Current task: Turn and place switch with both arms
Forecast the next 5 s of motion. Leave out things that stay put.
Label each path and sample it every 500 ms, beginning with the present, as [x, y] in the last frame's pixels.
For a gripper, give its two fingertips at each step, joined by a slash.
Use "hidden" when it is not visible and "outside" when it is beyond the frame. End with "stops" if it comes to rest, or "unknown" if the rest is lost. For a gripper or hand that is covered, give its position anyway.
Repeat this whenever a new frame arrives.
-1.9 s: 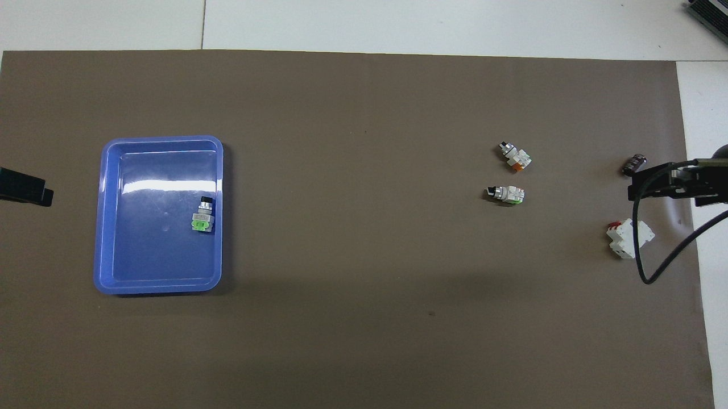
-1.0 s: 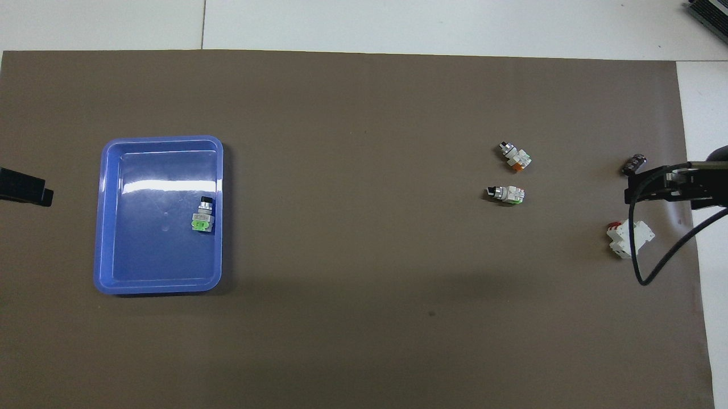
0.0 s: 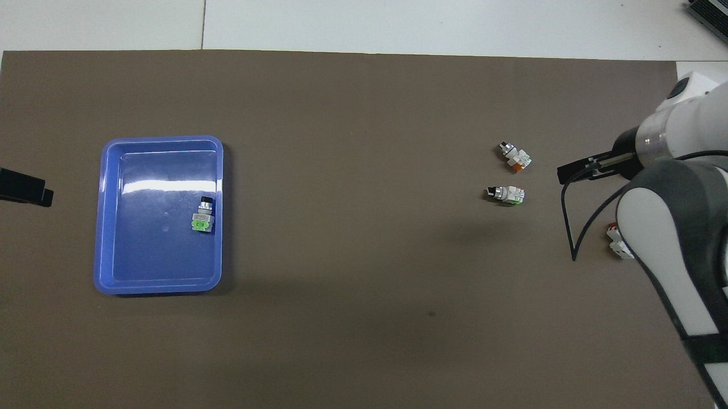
small white switch with black knob: [506, 194] [506, 194] [506, 194] [506, 194] [506, 194] [506, 194] [506, 194] [504, 192] [461, 188] [385, 187] [325, 189]
robot's right gripper: [609, 166]/[561, 177] [568, 154]/[530, 178] [549, 158]/[523, 192] [543, 163]/[523, 199] [523, 168]/[511, 206] [506, 173]/[500, 212] [505, 174]/[500, 207] [507, 187]/[504, 200] [472, 185]/[470, 199] [383, 183]/[380, 199] [322, 184]/[320, 202]

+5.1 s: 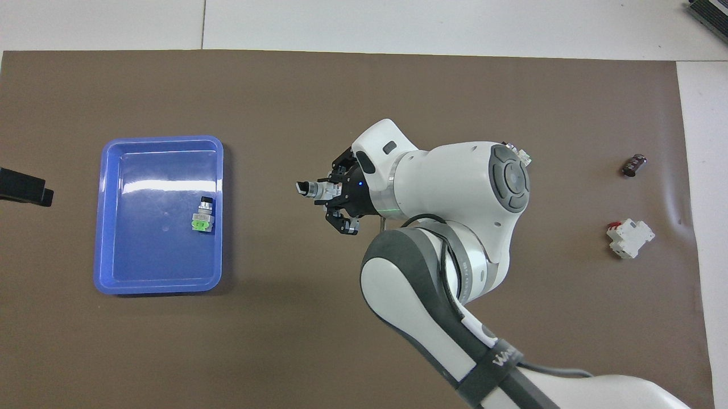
small white switch with black knob: [318, 190] [264, 207] [239, 216] stops
robot's left gripper: [43, 197]/outside [43, 197]/outside [54, 193]/outside [101, 189]/[44, 190] [147, 183]/[111, 193] [169, 176]/[147, 195] [198, 179]/[179, 200] [211, 186]/[199, 203] [214, 192]/[203, 208] [218, 196]/[209, 208] [216, 209]/[214, 212]
robot's right gripper: [316, 184]/[314, 202] [264, 198]/[262, 217] [241, 205]/[238, 225] stops

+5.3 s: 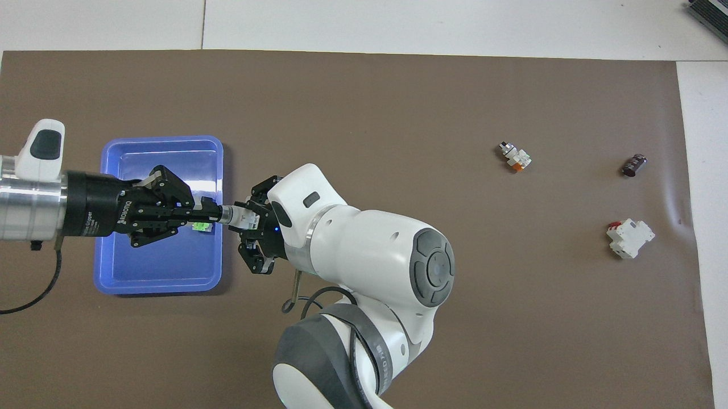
small white switch with black knob: [235, 217] [236, 211] [237, 207] [237, 205] [237, 202] [237, 201] [238, 202] [236, 199] [223, 191] [223, 204] [211, 234]
robot's left gripper: [213, 210]/[211, 214] [210, 202]/[208, 208] [210, 200]/[210, 206] [210, 196]/[211, 202] [211, 194]/[212, 200] [211, 194]/[212, 200] [212, 196]/[213, 201] [211, 192]/[213, 197] [199, 185]/[201, 190] [203, 203]/[204, 208] [196, 231]/[195, 235]
robot's right gripper: [237, 206]/[233, 226] [235, 198]/[230, 218] [236, 196]/[231, 217] [237, 192]/[232, 212] [237, 190]/[232, 210] [237, 190]/[232, 210] [238, 191]/[233, 211] [244, 181]/[233, 223] [322, 150]/[306, 212] [427, 116]/[402, 169] [532, 98]/[487, 131]

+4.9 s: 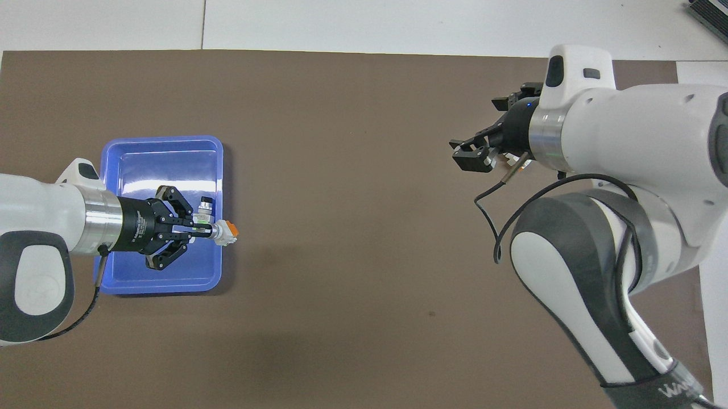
small white switch with black knob: [220, 232] [168, 244] [160, 240] [158, 238] [163, 246] [166, 241] stops
robot's left gripper: [201, 227]/[201, 232] [152, 237]/[150, 241] [148, 233]/[145, 237] [145, 231]/[141, 233] [148, 238]/[145, 240] [153, 224]/[126, 230] [129, 187]/[92, 186] [108, 156]/[50, 146] [95, 145]/[34, 135] [107, 163]/[46, 149] [100, 190]/[38, 176]
robot's right gripper: [510, 102]/[468, 138] [639, 103]/[585, 124] [716, 161]/[651, 165] [712, 185]/[649, 187] stops

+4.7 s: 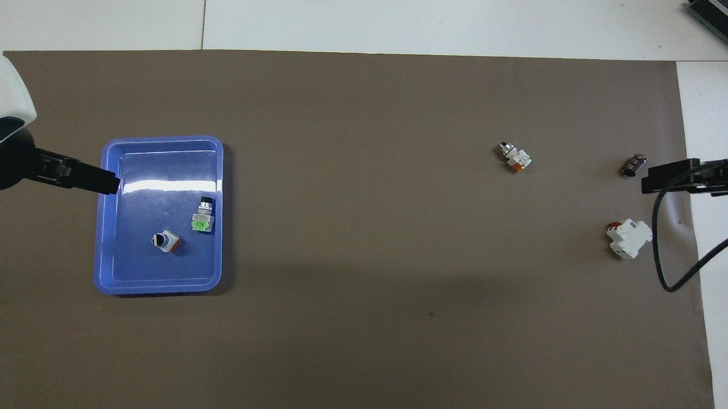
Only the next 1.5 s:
robot's left gripper: [111, 178]/[50, 163] [92, 194]/[30, 182] [83, 195]/[18, 182] [94, 194]/[27, 187]

